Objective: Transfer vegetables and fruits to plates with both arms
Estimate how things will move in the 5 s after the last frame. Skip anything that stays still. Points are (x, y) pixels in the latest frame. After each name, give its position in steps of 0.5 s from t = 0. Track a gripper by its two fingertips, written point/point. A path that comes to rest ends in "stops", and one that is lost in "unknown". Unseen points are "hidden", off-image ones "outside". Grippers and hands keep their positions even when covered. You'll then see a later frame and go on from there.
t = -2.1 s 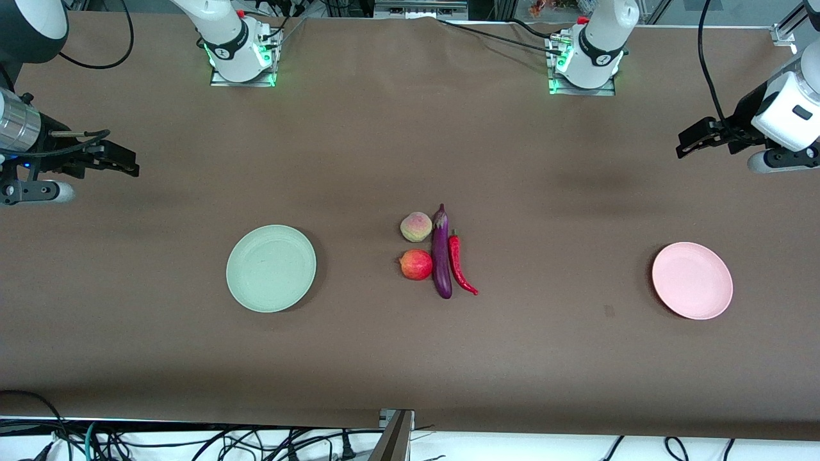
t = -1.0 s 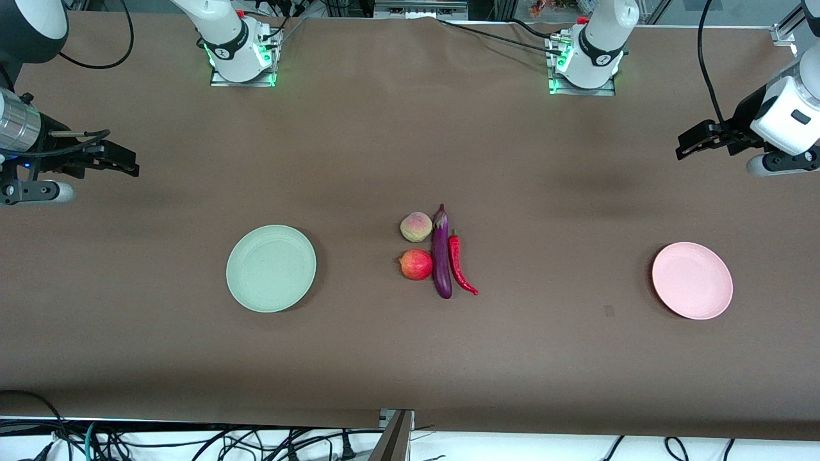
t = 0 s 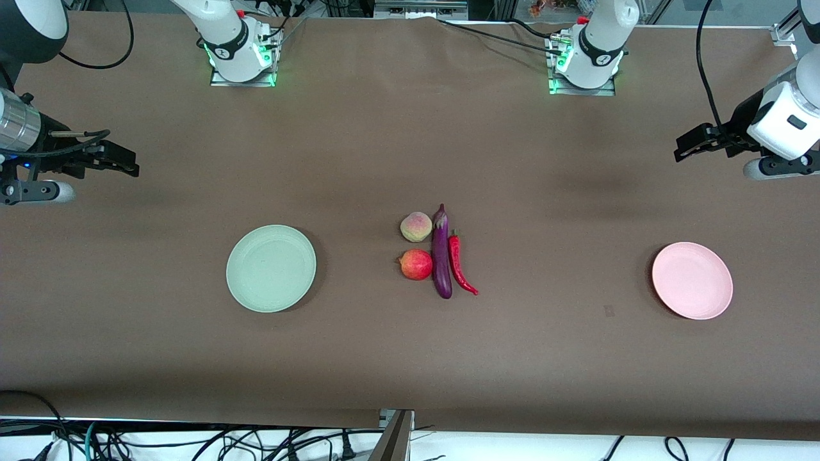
robot's left gripper: (677, 157)/(725, 152) (676, 161)/(722, 156) (675, 162)/(721, 157) (673, 162)/(719, 157) (673, 162)/(719, 157) (673, 162)/(718, 157) (672, 167)/(717, 163) (606, 212)/(646, 209) (522, 241)/(558, 233) (476, 256)/(508, 246) (453, 269)/(483, 258)
robot's right gripper: (87, 174)/(136, 173) (88, 175)/(137, 173) (88, 176)/(137, 174) (88, 176)/(137, 174) (88, 176)/(137, 174) (88, 176)/(137, 174) (88, 177)/(137, 175) (98, 184)/(145, 182) (127, 203)/(171, 200) (191, 233)/(232, 228) (252, 243)/(291, 240)

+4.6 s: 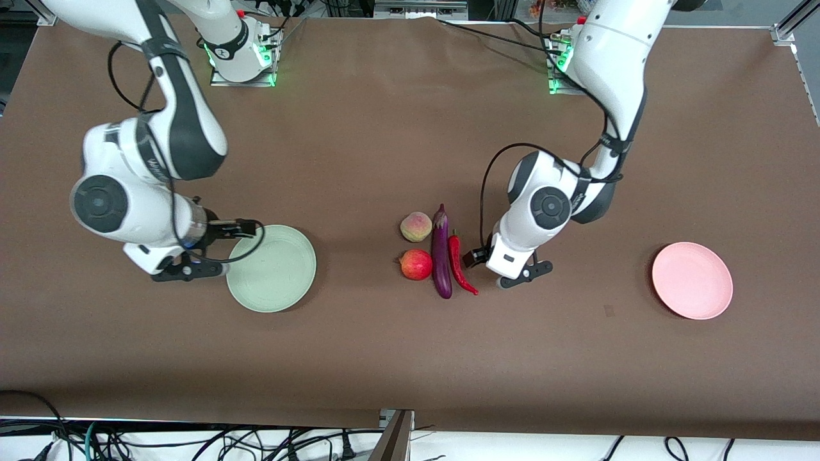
peach: (416, 227) (416, 227) (416, 227) (416, 227) (416, 227) (416, 227) (416, 227) (416, 227) (415, 229) (394, 237) (325, 258)
red chili pepper: (459, 265) (459, 265) (459, 265) (466, 265) (507, 259) (586, 240) (644, 231) (671, 238) (689, 247) (692, 262) (685, 276)
robot's left gripper: (471, 262)/(502, 251) (453, 273)/(482, 261) (451, 280)/(478, 269) (463, 277)/(469, 275) (494, 283)/(500, 282) (575, 253)/(582, 253) (652, 231)/(658, 232) (659, 242)/(665, 244) (683, 253)/(689, 256) (683, 264)/(694, 269) (678, 274)/(705, 286)
robot's right gripper: (206, 237)/(246, 234) (266, 243)/(304, 241) (314, 243)/(350, 241) (349, 242)/(384, 237) (373, 240)/(407, 233) (385, 234)/(419, 230) (396, 231)/(429, 228) (400, 232)/(432, 228) (403, 234)/(430, 231) (386, 236)/(416, 234) (307, 267)/(339, 265)

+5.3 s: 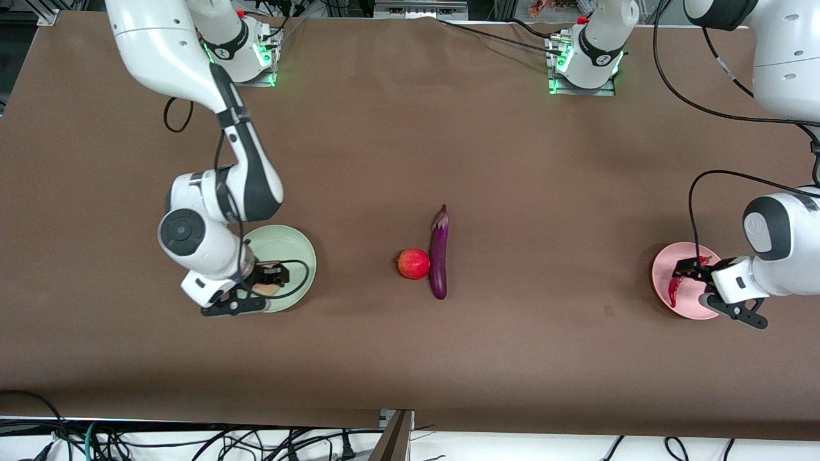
peach: (266, 282) (258, 283) (249, 285) (247, 282) stops
purple eggplant: (439, 254) (439, 254) (439, 254) (439, 254) (438, 254) (462, 266) (500, 283) (577, 295) (654, 284) (678, 284) (688, 290)
robot's left gripper: (675, 274)/(705, 288) (580, 272)/(611, 279) (488, 256)/(519, 254) (438, 235)/(470, 233) (429, 233)/(461, 231) (437, 237)/(456, 236) (462, 257)/(475, 256) (572, 271)/(583, 274) (660, 260)/(670, 266) (690, 263)/(699, 272) (697, 271)/(706, 280)
robot's right gripper: (249, 287)/(281, 284) (225, 295)/(255, 292) (229, 292)/(260, 288) (232, 284)/(262, 281) (220, 294)/(257, 290) (279, 284)/(316, 281) (334, 276)/(370, 279) (369, 265)/(403, 267) (386, 261)/(420, 261) (398, 257)/(431, 256) (400, 258)/(433, 257)

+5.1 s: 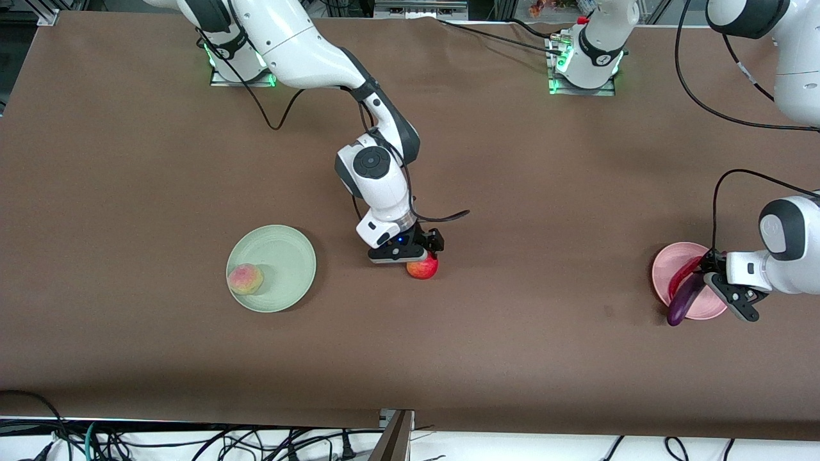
red pomegranate: (422, 264) (419, 270) (417, 276) (414, 278) (413, 277) (413, 281) (414, 281) (415, 281) (408, 280) (368, 270) (295, 275)
robot's left gripper: (697, 271)/(706, 280) (701, 280)/(711, 291) (696, 275)/(718, 301) (696, 267)/(719, 295) (701, 255)/(729, 278) (742, 199)/(784, 216) (723, 145)/(777, 152) (709, 154)/(760, 161) (687, 155)/(737, 159) (678, 167)/(726, 169) (682, 164)/(731, 165)
robot's right gripper: (400, 259)/(434, 257) (403, 259)/(435, 257) (415, 263)/(425, 263) (412, 263)/(430, 262) (403, 263)/(436, 261) (398, 271)/(432, 269) (398, 277)/(432, 274) (401, 279)/(430, 277) (397, 279)/(426, 277) (355, 264)/(387, 265) (263, 282)/(296, 278)

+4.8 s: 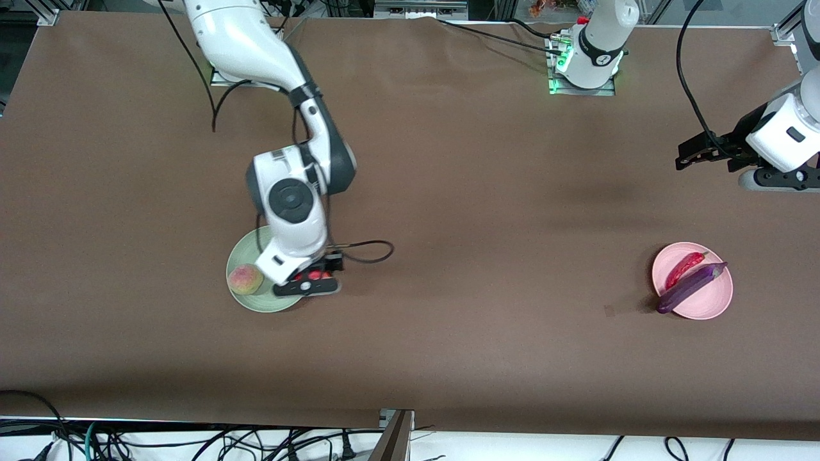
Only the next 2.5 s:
red pomegranate: (314, 273) (272, 278) (280, 269) (276, 263) stops
robot's left gripper: (678, 165)/(726, 167) (690, 163)/(739, 164) (703, 169)/(753, 168) stops
robot's right gripper: (297, 276)/(331, 273) (254, 277)/(286, 274) (261, 266)/(292, 265) (247, 270)/(284, 267) (182, 249)/(226, 243) (153, 213)/(201, 203)

